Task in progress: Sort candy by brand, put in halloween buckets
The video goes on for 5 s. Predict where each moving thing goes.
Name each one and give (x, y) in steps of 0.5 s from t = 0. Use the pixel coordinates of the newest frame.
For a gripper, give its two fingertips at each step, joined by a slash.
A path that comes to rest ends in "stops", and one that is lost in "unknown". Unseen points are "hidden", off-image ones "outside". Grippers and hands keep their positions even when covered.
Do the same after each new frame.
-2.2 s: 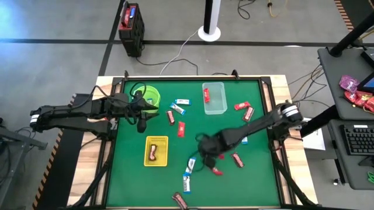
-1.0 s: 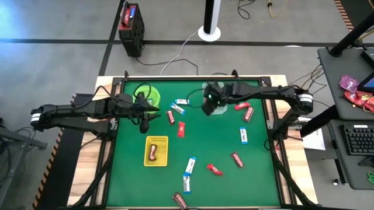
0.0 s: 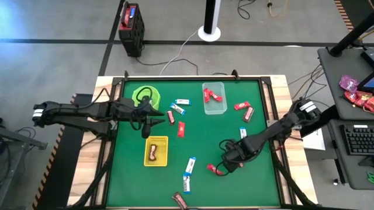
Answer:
brown candy bar: (237, 160) (237, 160) (221, 154) (199, 152) (195, 153) (195, 154) (194, 153) (182, 156) (182, 156) (181, 156) (178, 156)
robot's left gripper: (165, 115)/(165, 120) (166, 115)/(166, 120) (171, 127)/(170, 133) (182, 142)/(180, 148) (189, 145)/(187, 150) (191, 148)/(190, 150) (187, 149)/(187, 149) (158, 139)/(158, 139) (160, 138)/(160, 138) (161, 141)/(161, 141) (162, 141)/(162, 141)
robot's right gripper: (234, 163)/(240, 158) (234, 162)/(238, 159) (222, 157)/(224, 155) (194, 153)/(194, 151) (193, 154)/(192, 152) (193, 155)/(192, 153) (192, 153)/(191, 149) (188, 143)/(188, 137) (185, 152)/(184, 144) (183, 156)/(180, 150) (182, 154)/(182, 153)

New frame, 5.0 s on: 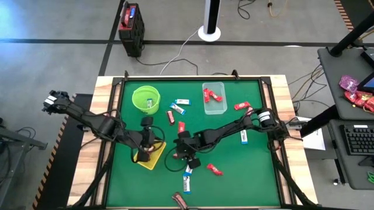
brown candy bar: (178, 156) (178, 155) (174, 153) (169, 151) (164, 148) hidden (150, 148) stops
robot's left gripper: (162, 141)/(162, 141) (167, 147)/(167, 148) (173, 146)/(171, 155) (173, 151)/(172, 155) (167, 150)/(167, 150) (149, 147)/(149, 148) (152, 148)/(152, 151) (156, 149)/(156, 153) (147, 151)/(146, 155) stops
robot's right gripper: (182, 154)/(182, 153) (180, 156)/(180, 156) (174, 153)/(173, 153) (173, 150)/(172, 149) (171, 149)/(171, 142) (175, 149)/(176, 141) (184, 164)/(187, 157) (179, 186)/(183, 178) (175, 201)/(179, 194) (177, 202)/(179, 193) (178, 201)/(179, 193)

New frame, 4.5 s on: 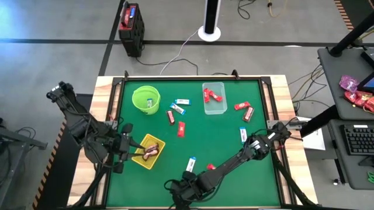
brown candy bar: hidden hidden hidden (147, 151) (150, 148) (153, 146) stops
robot's left gripper: (145, 150)/(144, 154) (147, 150)/(146, 155) (148, 147)/(147, 152) (146, 136)/(146, 140) (146, 136)/(147, 141) (149, 139)/(149, 144) (154, 145)/(155, 150) (157, 146)/(157, 151) (157, 146)/(157, 151) (157, 146)/(157, 151) (161, 152)/(161, 157)
robot's right gripper: (177, 202)/(179, 193) (178, 201)/(179, 193) (170, 182)/(170, 182) (146, 149)/(146, 149) (150, 147)/(151, 142) (182, 155)/(180, 148) (195, 167)/(190, 161) (193, 167)/(188, 161) (191, 166)/(190, 164) stops

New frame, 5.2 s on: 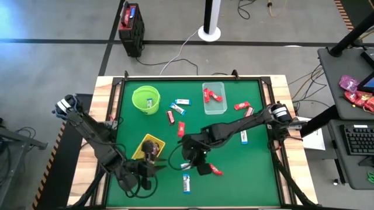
white and blue candy bar: (186, 166) (184, 167) (179, 159) (175, 151) (170, 142) hidden hidden hidden hidden hidden hidden
robot's left gripper: (167, 161)/(166, 165) (176, 165)/(175, 172) (178, 164)/(176, 172) (178, 167)/(177, 168) (169, 143)/(169, 143) (147, 97)/(147, 98) (145, 95)/(147, 99) (151, 97)/(155, 101) (167, 109)/(169, 115) (168, 113)/(169, 120) (173, 113)/(174, 120)
robot's right gripper: (191, 168)/(190, 166) (188, 169)/(187, 167) (183, 168)/(182, 166) (180, 166)/(179, 163) (188, 143)/(187, 136) (192, 123)/(192, 116) (195, 124)/(196, 118) (200, 131)/(203, 125) (222, 144)/(225, 138) (240, 137)/(246, 133) (241, 136)/(247, 134)

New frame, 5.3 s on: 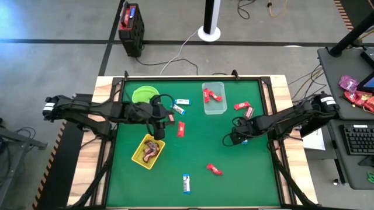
white and blue candy bar: (244, 135) (244, 135) (227, 141) (211, 146) (210, 148) (210, 148) (206, 148) (177, 108) hidden hidden hidden
robot's left gripper: (174, 114)/(175, 121) (177, 116)/(178, 123) (187, 136)/(185, 143) (203, 138)/(201, 144) (207, 141)/(204, 147) (207, 147)/(207, 147) (203, 146)/(203, 147) (166, 108)/(166, 108) (142, 91)/(142, 92) (146, 95)/(148, 99) (166, 112)/(167, 117)
robot's right gripper: (239, 137)/(245, 135) (239, 136)/(241, 135) (217, 142)/(219, 140) (210, 147)/(210, 146) (209, 149)/(209, 147) (209, 149)/(209, 147) (209, 149)/(209, 145) (209, 146)/(209, 141) (208, 143)/(208, 138) (207, 139)/(208, 135) (214, 143)/(217, 138)

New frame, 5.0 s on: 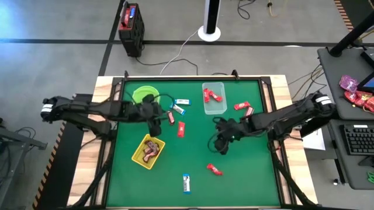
red candy bar: (214, 170) hidden hidden hidden hidden (212, 91) hidden hidden hidden (216, 92) (216, 92)
robot's left gripper: (166, 112)/(167, 117) (168, 115)/(170, 120) (169, 115)/(170, 120) (170, 115)/(171, 120) (177, 125)/(177, 130) (179, 133)/(180, 138) (178, 134)/(179, 140) (174, 139)/(176, 144) (170, 139)/(171, 144) (162, 126)/(164, 132) (159, 118)/(161, 123)
robot's right gripper: (214, 143)/(217, 138) (217, 169)/(219, 161) (217, 177)/(219, 170) (217, 175)/(218, 174) (213, 154)/(214, 153) (217, 101)/(217, 100) (214, 96)/(217, 93) (206, 105)/(208, 100) (184, 107)/(186, 102) (178, 112)/(179, 106) (179, 113)/(181, 107)

